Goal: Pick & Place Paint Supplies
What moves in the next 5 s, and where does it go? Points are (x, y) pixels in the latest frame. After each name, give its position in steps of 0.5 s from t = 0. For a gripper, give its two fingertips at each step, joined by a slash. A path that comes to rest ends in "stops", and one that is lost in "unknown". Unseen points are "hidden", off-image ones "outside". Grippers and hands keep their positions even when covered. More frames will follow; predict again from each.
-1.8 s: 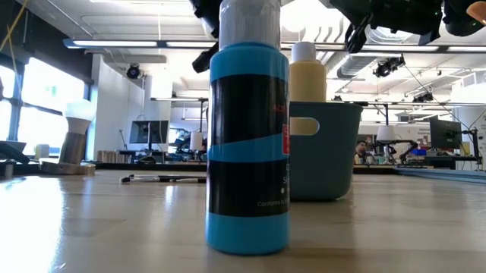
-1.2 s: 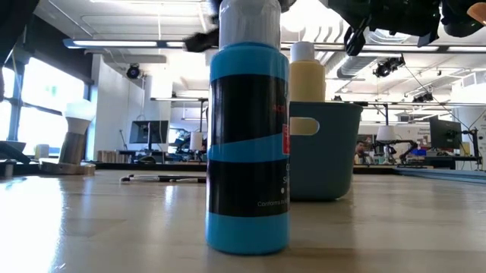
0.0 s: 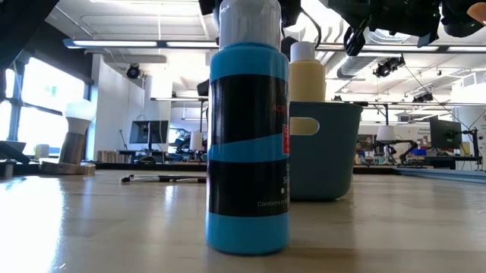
teal plastic basket: (286, 150) (286, 150) (286, 150) (286, 150) (286, 150) (286, 150) (286, 150) (286, 150) (281, 150) (276, 150) (274, 150)
robot's left gripper: (257, 122)/(257, 122) (252, 110)/(252, 110) (257, 108)/(257, 108) (253, 112)/(261, 109) (257, 125)/(278, 117) (256, 129)/(277, 122) (252, 135)/(273, 129) (256, 145)/(277, 139) stops

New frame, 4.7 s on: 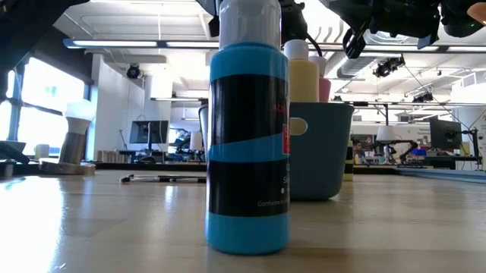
robot's left gripper: (259, 144)/(273, 140) (258, 140)/(271, 136) (256, 123)/(268, 119) (255, 103)/(268, 99) (252, 87)/(264, 83) (252, 78)/(265, 75) (246, 70)/(259, 67) (247, 79)/(261, 77) (248, 86)/(261, 85) stops

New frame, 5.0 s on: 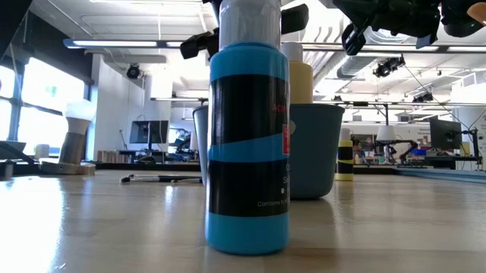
robot's left gripper: (248, 89)/(264, 86) (243, 84)/(271, 80) (232, 49)/(257, 45) (233, 11)/(256, 4) (206, 12)/(218, 12) (192, 39)/(196, 40) (196, 47)/(199, 48) (210, 49)/(213, 49) (214, 48)/(217, 48) (224, 28)/(224, 28) (220, 33)/(220, 33)
robot's right gripper: outside outside outside outside outside (330, 3)/(330, 3) (328, 27)/(328, 27) (324, 26)/(324, 26) stops

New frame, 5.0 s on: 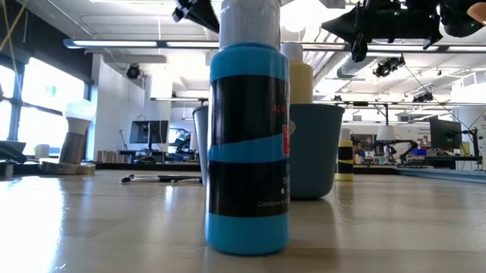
robot's left gripper: (220, 33)/(220, 33) (196, 36)/(196, 36) (192, 41)/(192, 41) (185, 50)/(185, 49) (184, 53)/(184, 53) (185, 59)/(185, 59) (186, 64)/(186, 64) (134, 85)/(134, 85) (136, 98)/(136, 98) (143, 123)/(143, 123) (143, 133)/(141, 131)
robot's right gripper: (323, 24)/(323, 24) (323, 24)/(323, 24) (323, 24)/(323, 24) (323, 24)/(323, 24) (323, 27)/(323, 27) (322, 29)/(322, 29) (322, 31)/(322, 31) (322, 34)/(322, 34) (322, 34)/(322, 34) (322, 42)/(322, 42) (322, 42)/(322, 42)

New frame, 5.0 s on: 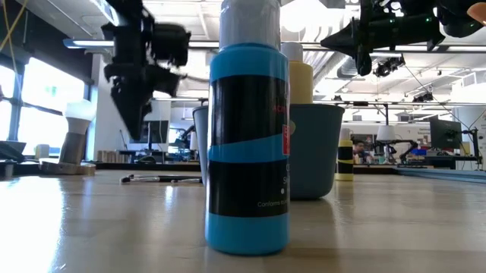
black-handled paintbrush: (173, 177) (173, 177) (173, 177) (173, 177) (173, 177) (173, 177) (173, 170) (172, 159) (175, 142) (186, 108) (198, 74)
robot's left gripper: (140, 136)/(138, 133) (139, 156)/(137, 154) (138, 162)/(135, 160) (132, 175)/(130, 173) (134, 176)/(132, 175) (133, 178)/(130, 178) (131, 178)/(130, 178) (126, 177)/(126, 177) (134, 142)/(134, 142) (153, 93)/(153, 93) (168, 61)/(168, 61)
robot's right gripper: (322, 42)/(322, 42) (322, 42)/(322, 42) (322, 42)/(322, 42) (322, 43)/(322, 43) (322, 43)/(322, 43) (322, 43)/(322, 43) (322, 43)/(322, 43) (322, 43)/(322, 43) (322, 43)/(322, 43) (322, 29)/(322, 30) (324, 17)/(324, 17)

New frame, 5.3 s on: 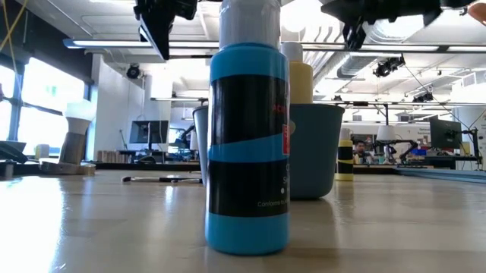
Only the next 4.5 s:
black-handled paintbrush: (204, 56) (199, 51) (196, 45) (225, 36) (260, 27) stops
robot's left gripper: (167, 59)/(167, 59) (158, 53)/(158, 53) (148, 45)/(148, 45) (186, 26)/(186, 26) (219, 24)/(219, 24) (220, 32)/(220, 32) stops
robot's right gripper: (322, 9)/(322, 9) (294, 4)/(294, 5) outside outside outside outside (279, 20)/(277, 14) (277, 30)/(276, 22) (275, 33)/(273, 28) (270, 39)/(269, 34)

